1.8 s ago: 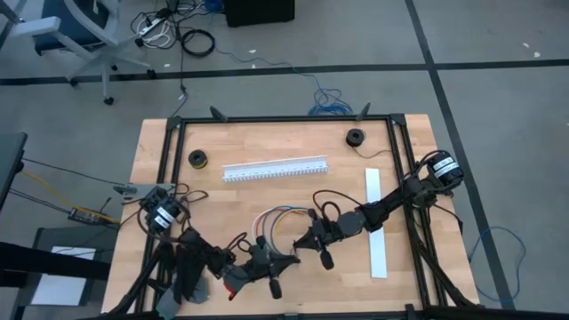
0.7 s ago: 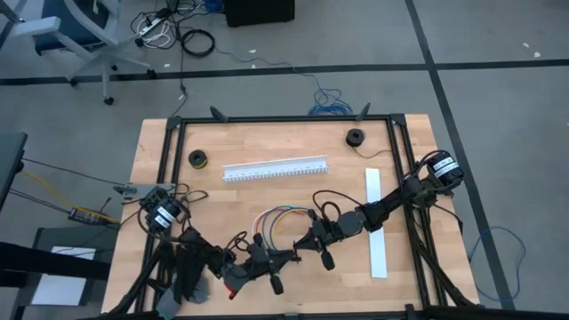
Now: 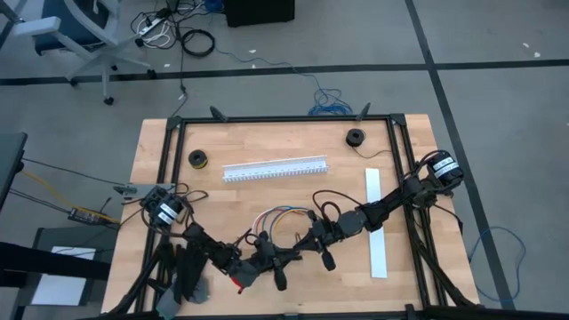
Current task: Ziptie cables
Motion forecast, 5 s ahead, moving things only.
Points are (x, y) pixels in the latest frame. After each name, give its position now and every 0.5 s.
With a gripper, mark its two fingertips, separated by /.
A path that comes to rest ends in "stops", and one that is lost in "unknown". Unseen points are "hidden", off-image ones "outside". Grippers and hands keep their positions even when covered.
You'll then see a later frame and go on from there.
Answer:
robot's left gripper: (298, 250)/(298, 251) (297, 255)/(297, 256) (294, 263)/(295, 265) (292, 267)/(293, 269) (278, 252)/(278, 253) (280, 256)/(280, 257) (282, 255)/(282, 263) (282, 249)/(281, 258) (283, 255)/(283, 256) stops
robot's right gripper: (294, 249)/(294, 249) (294, 249)/(294, 249) (295, 251)/(295, 251) (301, 260)/(301, 260) (306, 260)/(306, 260) (305, 258)/(305, 258) (321, 267)/(321, 267) (322, 269)/(322, 269) (319, 264)/(319, 264) (313, 265)/(312, 260) (308, 262)/(308, 258)

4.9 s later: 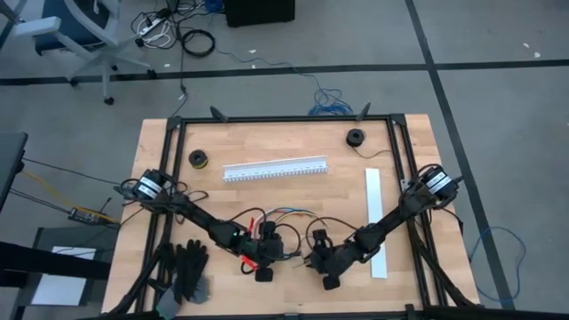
black zip tie: (308, 250) (305, 247) (304, 246) (299, 247) (294, 251) (294, 252) (294, 249) (291, 250) (288, 252) stops
robot's left gripper: (281, 254)/(281, 254) (279, 255)/(279, 255) (287, 250)/(287, 250) (298, 245)/(298, 245) (298, 246)/(298, 246) (293, 244)/(293, 244) (294, 241)/(294, 241) (295, 241)/(295, 243) (288, 243)/(289, 249) (280, 243)/(280, 249) (274, 247)/(275, 253)
robot's right gripper: (308, 263)/(307, 258) (308, 253)/(308, 253) (298, 254)/(298, 254) (294, 253)/(294, 253) (294, 260)/(293, 254) (312, 260)/(313, 256) (303, 259)/(303, 256) (294, 255)/(294, 253) stops

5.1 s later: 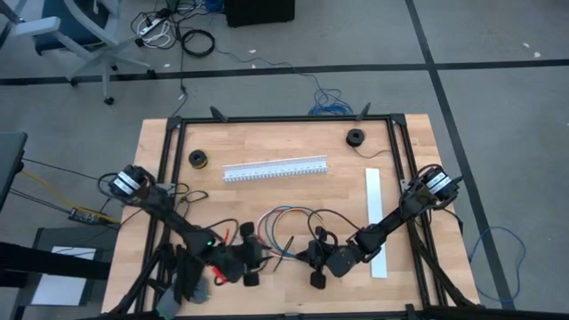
robot's left gripper: (272, 249)/(273, 255) (263, 259)/(262, 264) (264, 253)/(264, 256) (265, 261)/(264, 264) (269, 258)/(268, 262) (274, 259)/(273, 262) (279, 268)/(278, 270) (280, 263)/(279, 265) (283, 262)/(283, 262) (288, 254)/(288, 254) (288, 254)/(288, 254)
robot's right gripper: (296, 258)/(296, 257) (293, 260)/(293, 258) (293, 266)/(293, 265) (287, 277)/(287, 277) (283, 276)/(283, 276) (286, 271)/(286, 271) (286, 271)/(286, 271) (288, 270)/(288, 270) (288, 270)/(288, 270) (295, 265)/(295, 265) (291, 255)/(291, 254)

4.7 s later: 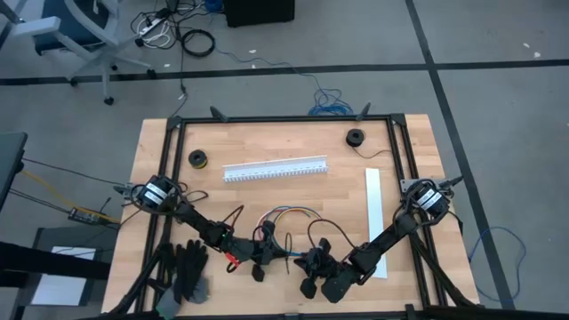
black zip tie: (288, 250) (287, 250) (285, 250) (284, 246) (280, 243) (278, 240) (275, 240) (275, 240) (275, 242) (275, 244) (274, 248)
robot's left gripper: (288, 254)/(288, 254) (288, 253)/(288, 253) (287, 248)/(287, 248) (278, 240)/(278, 240) (269, 253)/(269, 253) (270, 263)/(269, 263) (272, 253)/(271, 254) (272, 251)/(272, 252) (269, 248)/(269, 250) (271, 245)/(270, 249) (276, 243)/(275, 246)
robot's right gripper: (294, 262)/(294, 262) (288, 256)/(290, 253) (282, 254)/(284, 250) (277, 248)/(277, 248) (273, 243)/(273, 243) (270, 240)/(270, 240) (269, 241)/(269, 241) (267, 240)/(267, 240) (266, 242)/(266, 242) (266, 245)/(266, 245) (264, 248)/(264, 248)

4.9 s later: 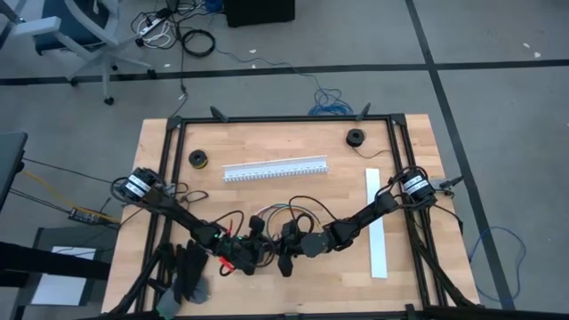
multicolored cable bundle: (278, 225) (279, 225) (280, 226) (281, 225) (283, 225) (284, 224) (286, 218) (288, 214) stops
robot's left gripper: (274, 241)/(273, 246) (276, 247)/(276, 247) (276, 249)/(276, 249) (276, 249)/(276, 249) (279, 249)/(279, 249) (281, 241)/(281, 241) (288, 233)/(288, 233) stops
robot's right gripper: (264, 248)/(264, 248) (268, 253)/(268, 253) (271, 259)/(273, 252) (282, 272)/(283, 265) (280, 272)/(280, 267) (287, 262)/(286, 258) (291, 259)/(290, 254) (280, 256)/(278, 252) (276, 251)/(275, 247) (276, 249)/(276, 248) (273, 250)/(272, 245)

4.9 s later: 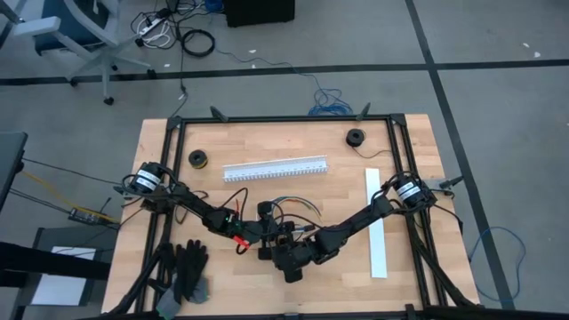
robot's left gripper: (287, 230)/(287, 230) (284, 233)/(284, 233) (283, 233)/(283, 233) (284, 233)/(284, 233) (285, 233)/(285, 233) (285, 233)/(285, 233) (286, 233)/(286, 233) (286, 233)/(286, 233) (291, 237)/(291, 237) (289, 243)/(289, 243) (287, 242)/(287, 244)
robot's right gripper: (273, 251)/(273, 248) (274, 256)/(274, 249) (274, 256)/(274, 251) (288, 258)/(287, 253) (287, 256)/(286, 252) (287, 258)/(286, 253) (285, 258)/(285, 256) (284, 254)/(284, 254) stops

